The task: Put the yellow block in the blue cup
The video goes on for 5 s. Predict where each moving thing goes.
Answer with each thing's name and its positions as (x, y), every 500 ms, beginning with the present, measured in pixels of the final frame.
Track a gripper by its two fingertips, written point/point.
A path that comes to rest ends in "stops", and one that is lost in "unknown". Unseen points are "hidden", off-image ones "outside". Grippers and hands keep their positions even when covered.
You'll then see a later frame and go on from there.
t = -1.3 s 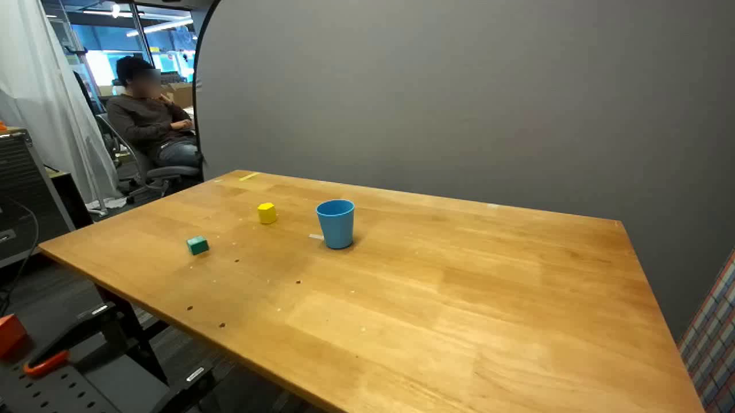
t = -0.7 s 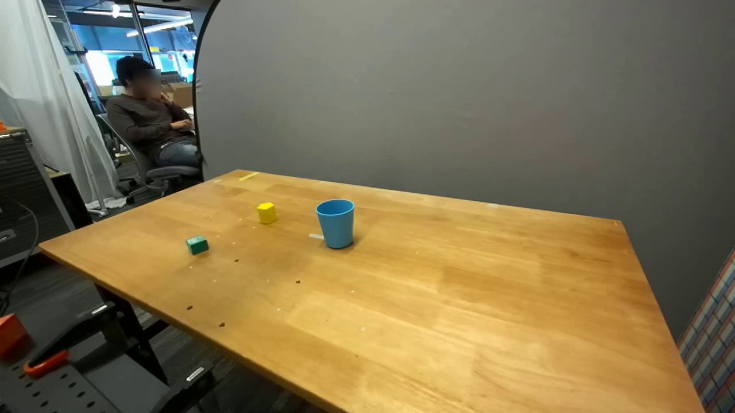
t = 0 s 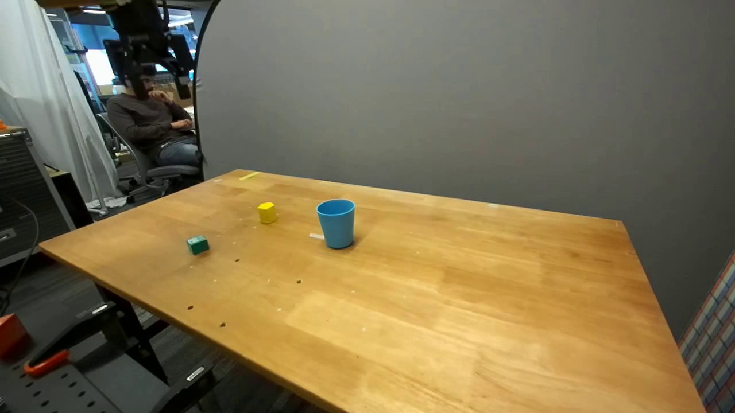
yellow block: (266, 213) (266, 213) (266, 213) (266, 213) (265, 211) (263, 183) (279, 131) (295, 155) (310, 179) (326, 202) (336, 216)
gripper: (187, 99)/(148, 101) (230, 161)/(196, 165) (259, 191)/(227, 193) (271, 205)/(241, 205) (276, 216)/(257, 216) (269, 188)/(255, 188) (291, 123)/(279, 128) (309, 145)/(301, 151) (319, 187)/(313, 191) (330, 202)/(323, 204) (335, 198)/(325, 200)

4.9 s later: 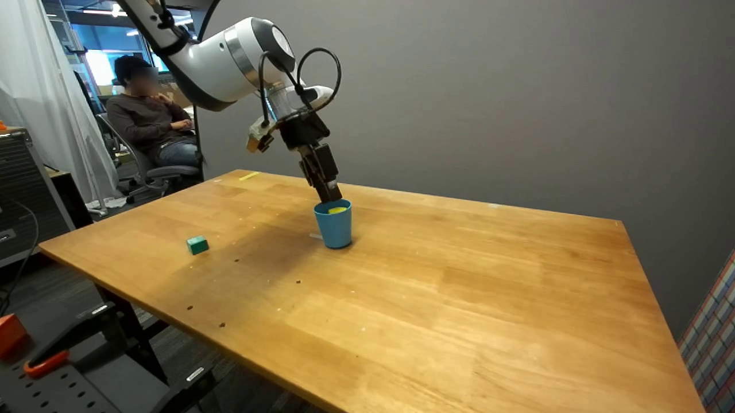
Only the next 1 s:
gripper: (337, 200)/(328, 202) (311, 167)/(300, 165) (254, 86)/(233, 83)

